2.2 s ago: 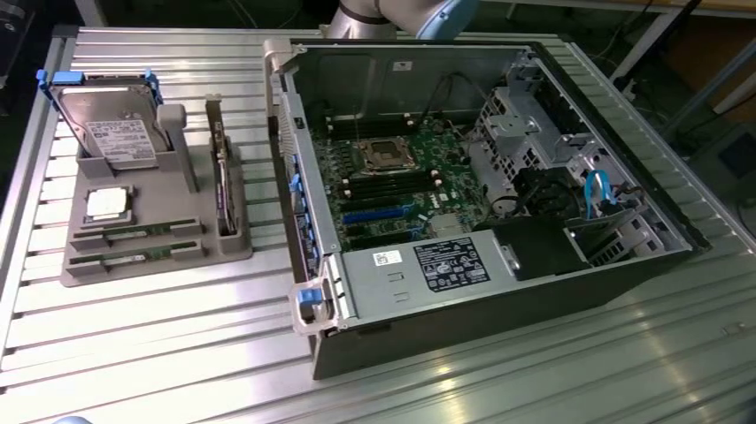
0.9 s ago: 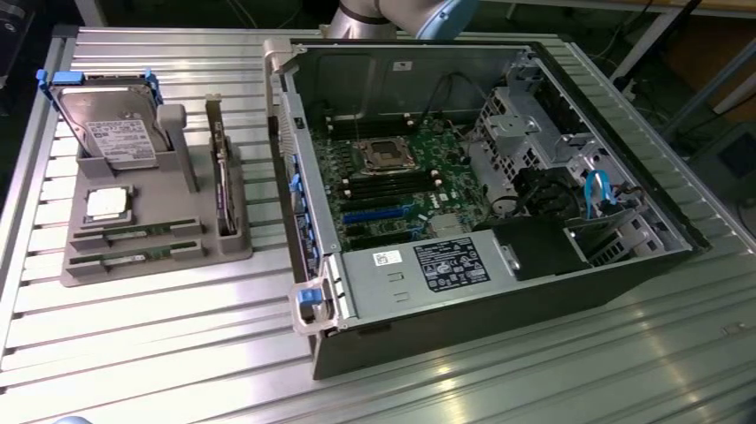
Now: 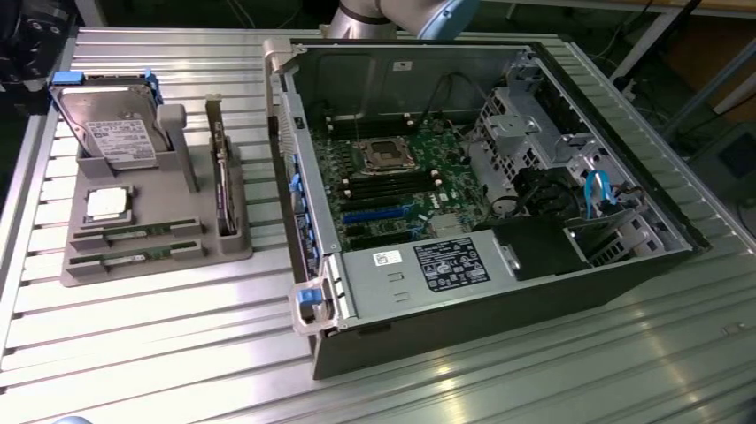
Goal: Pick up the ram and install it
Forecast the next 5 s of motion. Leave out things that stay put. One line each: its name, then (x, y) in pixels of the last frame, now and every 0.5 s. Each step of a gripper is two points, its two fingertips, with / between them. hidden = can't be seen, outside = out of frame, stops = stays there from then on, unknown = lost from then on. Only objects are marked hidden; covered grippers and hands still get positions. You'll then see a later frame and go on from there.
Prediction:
black gripper: (30, 114)/(39, 113) (53, 114)/(63, 112) (71, 114)/(81, 112) (71, 114)/(81, 112) (72, 116)/(83, 114) (78, 126)/(88, 123) (83, 134)/(92, 131) (86, 140)/(96, 138) (90, 147)/(100, 145) (88, 149)/(104, 147) (85, 150)/(109, 148)

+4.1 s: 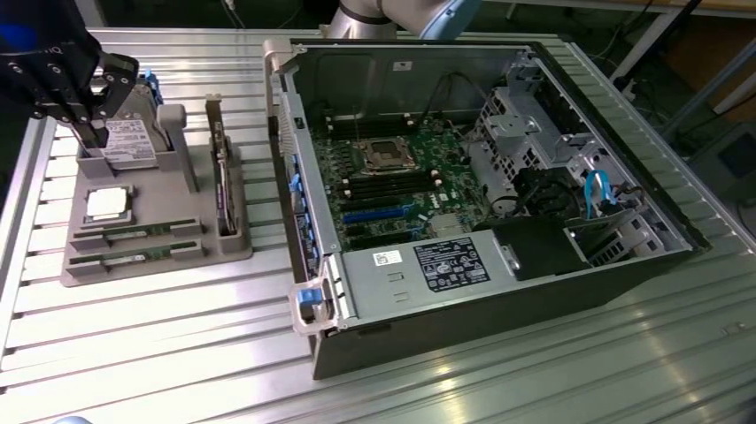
black gripper: (91, 148)/(100, 146) (88, 149)/(105, 147) (84, 150)/(110, 148) (81, 150)/(115, 149) (79, 152)/(120, 151) (83, 160)/(124, 158) (85, 164)/(125, 161) (86, 166)/(127, 163) (87, 167)/(127, 162) (89, 170)/(128, 159) (91, 173)/(127, 158)

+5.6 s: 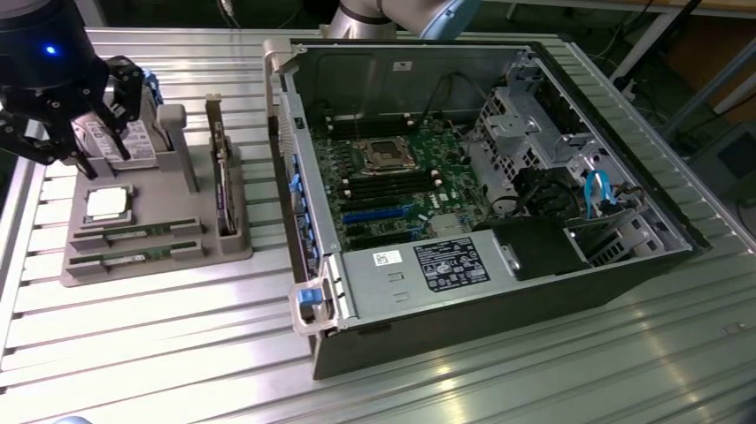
black gripper: (93, 178)/(126, 158) (96, 179)/(124, 157) (98, 181)/(121, 157) (101, 182)/(119, 157) (104, 183)/(116, 157) (106, 188)/(115, 163) (106, 201)/(115, 174) (108, 209)/(116, 182) (110, 215)/(117, 188) (115, 226)/(122, 199) (122, 237)/(128, 211)

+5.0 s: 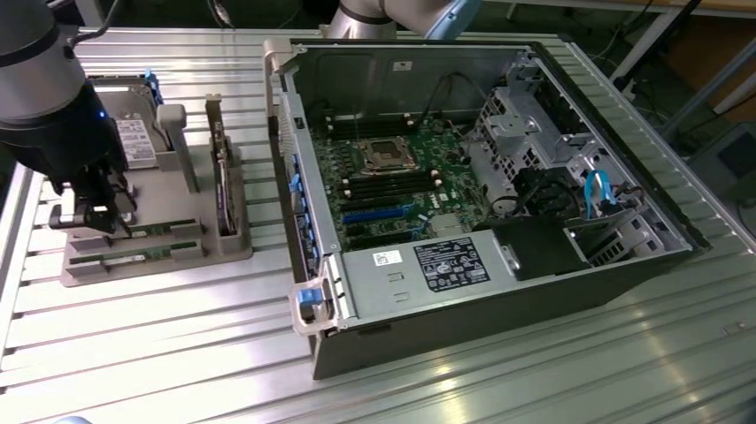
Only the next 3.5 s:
black gripper: (122, 237)/(128, 211) (123, 238)/(129, 217) (127, 245)/(132, 224) (131, 251)/(135, 230) (133, 254)/(137, 233) (135, 257)/(139, 237) (137, 261)/(141, 240) (138, 263)/(142, 243)

